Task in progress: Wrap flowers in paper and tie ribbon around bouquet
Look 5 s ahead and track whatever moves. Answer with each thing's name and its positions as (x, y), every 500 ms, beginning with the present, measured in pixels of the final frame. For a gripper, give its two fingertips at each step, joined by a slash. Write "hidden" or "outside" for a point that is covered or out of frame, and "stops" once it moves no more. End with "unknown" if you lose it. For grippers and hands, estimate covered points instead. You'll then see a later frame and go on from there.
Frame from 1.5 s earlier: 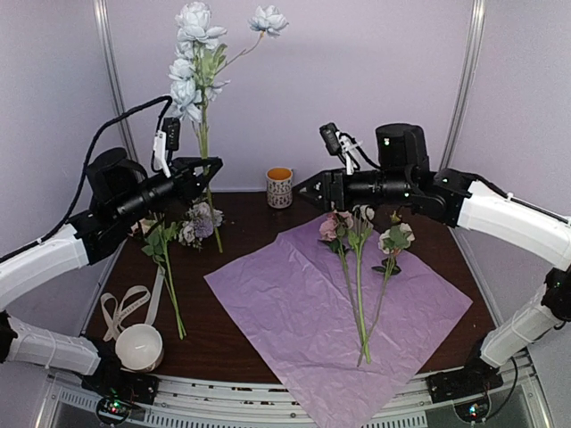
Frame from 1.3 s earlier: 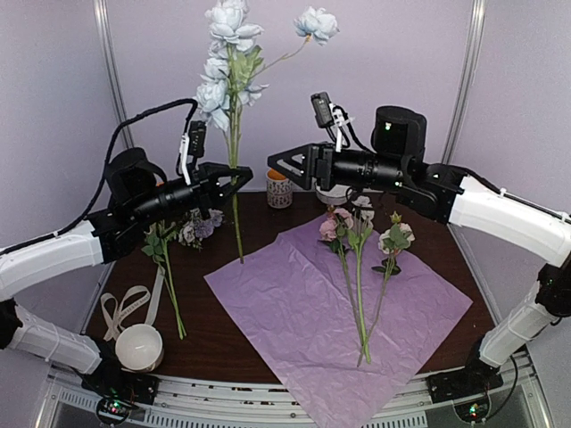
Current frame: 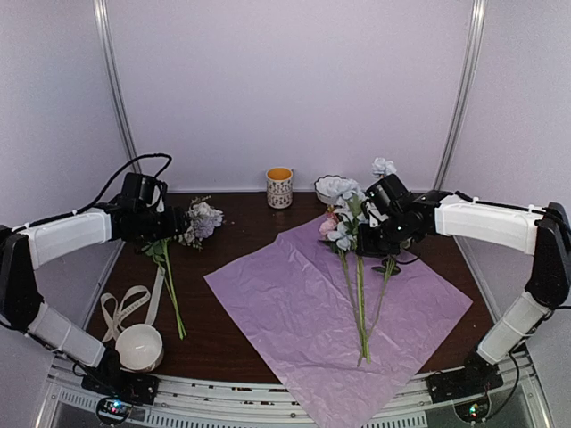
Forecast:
light blue flower stem: (357, 236) (362, 244) (366, 252) (370, 256) stops
lilac and white hydrangea bunch: (198, 223) (202, 222) (206, 220) (216, 215) (239, 204) (241, 222) (240, 245) (238, 256) (232, 264) (226, 271) (239, 234)
robot's left gripper: (171, 229)/(190, 223) (174, 216)/(193, 211) (198, 220)/(200, 219) (209, 176)/(209, 176) (222, 195)/(222, 195) (222, 219)/(222, 220) (225, 241)/(224, 242) (225, 250)/(225, 251) (217, 254)/(217, 255) (212, 259)/(212, 259) (215, 213)/(211, 243)
robot's right gripper: (359, 251)/(360, 251) (361, 256)/(375, 257) (364, 249)/(379, 249) (361, 226)/(377, 225) (362, 169)/(377, 161) (308, 225)/(310, 184) (284, 198)/(276, 169) (274, 188)/(270, 178) (272, 195)/(266, 184) (273, 199)/(270, 195) (296, 208)/(297, 206)

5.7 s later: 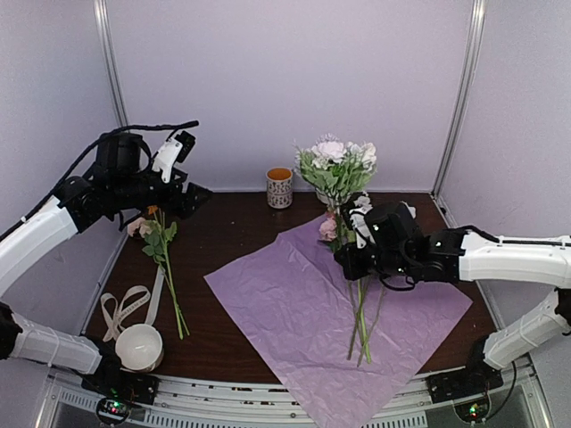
lilac and white hydrangea bunch: (337, 180) (333, 248) (325, 257) stops
peach rose stem: (157, 251) (157, 251) (157, 251) (157, 252) (159, 253) (157, 255) (152, 252) (146, 197) (212, 135) (281, 133) (323, 153)
robot's left gripper: (187, 178)/(211, 194) (172, 235)/(194, 234) (162, 249)/(177, 246) (156, 261)/(168, 255) (158, 266)/(168, 261) (160, 272)/(167, 268) (159, 265)/(159, 265) (140, 225)/(141, 225) (204, 179)/(204, 179) (284, 186)/(284, 186) (298, 205)/(298, 206)
robot's right gripper: (335, 256)/(337, 256) (335, 311)/(343, 311) (335, 284)/(349, 284) (340, 282)/(354, 280) (336, 278)/(350, 276) (335, 279)/(348, 276) (336, 281)/(350, 277) (336, 278)/(350, 274) (324, 251)/(338, 247) (295, 160)/(307, 158) (296, 159)/(297, 159)

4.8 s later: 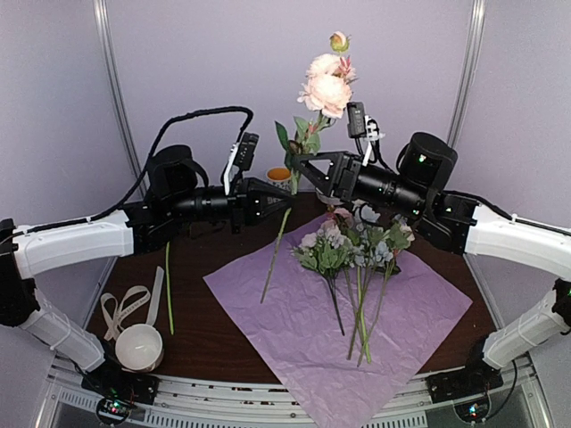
peach rose stem: (312, 136) (336, 174) (370, 240) (365, 253) (362, 259) stops
orange poppy stem: (175, 244) (175, 244) (175, 244) (175, 244) (173, 240) (170, 227) (208, 178) (277, 145) (314, 159) (357, 213) (345, 263)
robot's left gripper: (295, 200)/(295, 201) (292, 199)/(298, 209) (186, 234)/(203, 231) (163, 259)/(181, 256) (157, 258)/(168, 255) (171, 257)/(172, 257) (173, 178)/(174, 178) (272, 190)/(272, 191) (289, 205)/(292, 210) (199, 242)/(227, 240) (203, 279)/(230, 278)
robot's right gripper: (293, 159)/(300, 157) (320, 175)/(321, 175) (368, 243)/(370, 243) (359, 244)/(371, 247) (366, 233)/(378, 236) (373, 238)/(385, 241) (364, 209)/(375, 211) (288, 162)/(302, 162) (291, 169)/(292, 169) (355, 219)/(356, 219) (349, 237)/(366, 239)

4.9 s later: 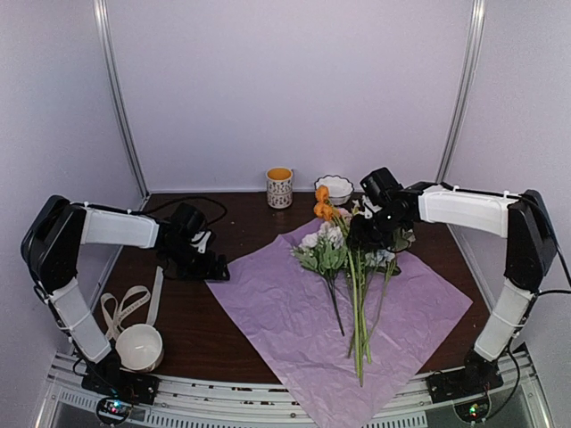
light blue flower stem: (373, 255) (373, 255) (373, 255) (372, 254) (368, 253) (364, 252) (359, 251) stops
lilac and white hydrangea bunch: (325, 257) (325, 257) (325, 257) (323, 257) (318, 256) (312, 255) (306, 253) stops
peach rose stem: (361, 259) (361, 260) (361, 260) (360, 260) (357, 259) (351, 257) (345, 256) stops
orange poppy stem: (345, 263) (345, 262) (345, 261) (344, 261) (340, 260) (334, 258) (328, 256) stops
purple wrapping paper: (337, 310) (338, 310) (339, 310) (336, 311) (330, 312) (325, 310) (319, 309) (316, 309) (316, 309) (316, 304) (316, 303)
dusty pink rose stem: (342, 259) (342, 259) (342, 259) (340, 258) (337, 257) (331, 256) (326, 254) stops
white flower stem: (360, 259) (360, 259) (360, 259) (360, 258) (357, 257) (352, 255) (347, 254) stops
cream rose stem: (388, 267) (388, 267) (388, 267) (388, 267) (385, 265) (379, 264) (373, 263) stops
robot's left gripper: (201, 279)/(229, 278) (213, 278)/(235, 276) (230, 283)/(231, 283) (229, 285)/(229, 285) (221, 282)/(221, 282) (204, 272)/(212, 271) (234, 247)/(249, 267) (273, 363)/(257, 393) (285, 367)/(272, 383) (282, 361)/(282, 361) (282, 348)/(282, 348)
robot's right gripper: (349, 241)/(365, 244) (412, 233)/(431, 240) (447, 272)/(465, 283) (453, 301)/(467, 318) (431, 283)/(432, 285) (429, 276)/(432, 280) (425, 265)/(436, 269) (338, 330)/(346, 327) (318, 348)/(324, 346) (317, 347)/(324, 345) (334, 330)/(341, 325)

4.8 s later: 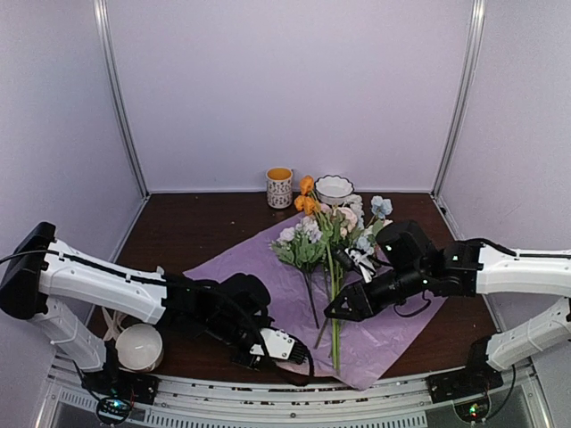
robot's left gripper: (284, 358)/(284, 358) (280, 347)/(280, 347) (269, 364)/(255, 388) (279, 359)/(269, 373) (280, 355)/(280, 355) (276, 352)/(276, 352) (273, 355)/(273, 355) stops
robot's right gripper: (325, 316)/(334, 311) (353, 340)/(360, 335) (344, 350)/(353, 346) (333, 348)/(342, 343) (331, 338)/(339, 330) (329, 338)/(336, 330) (336, 338)/(348, 335) (308, 328)/(320, 326) (330, 323)/(338, 318) (341, 381)/(348, 365) (334, 379)/(335, 378)

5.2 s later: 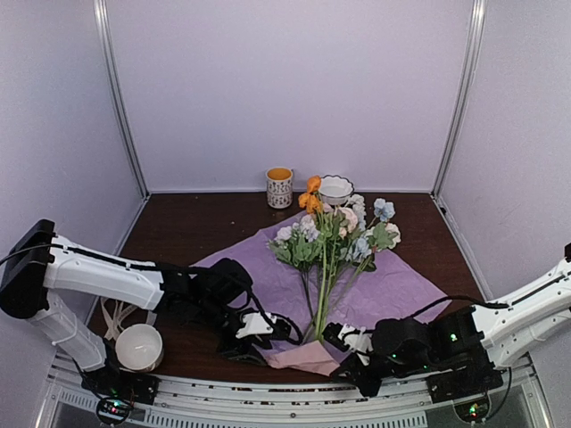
robot's left gripper: (270, 349)/(265, 364) (271, 333)/(271, 344) (267, 330)/(268, 342) (272, 329)/(266, 356) (272, 357)/(272, 357) (271, 354)/(271, 354) (269, 354)/(269, 354) (270, 353)/(270, 353) (265, 356)/(265, 356) stops
robot's right gripper: (332, 377)/(332, 376) (333, 372)/(333, 372) (330, 349)/(330, 349) (329, 347)/(330, 347) (336, 344)/(337, 343) (350, 352)/(358, 346) (352, 328)/(358, 327) (355, 363)/(357, 362) (369, 360)/(373, 359) (351, 358)/(359, 344) (339, 369)/(343, 364)

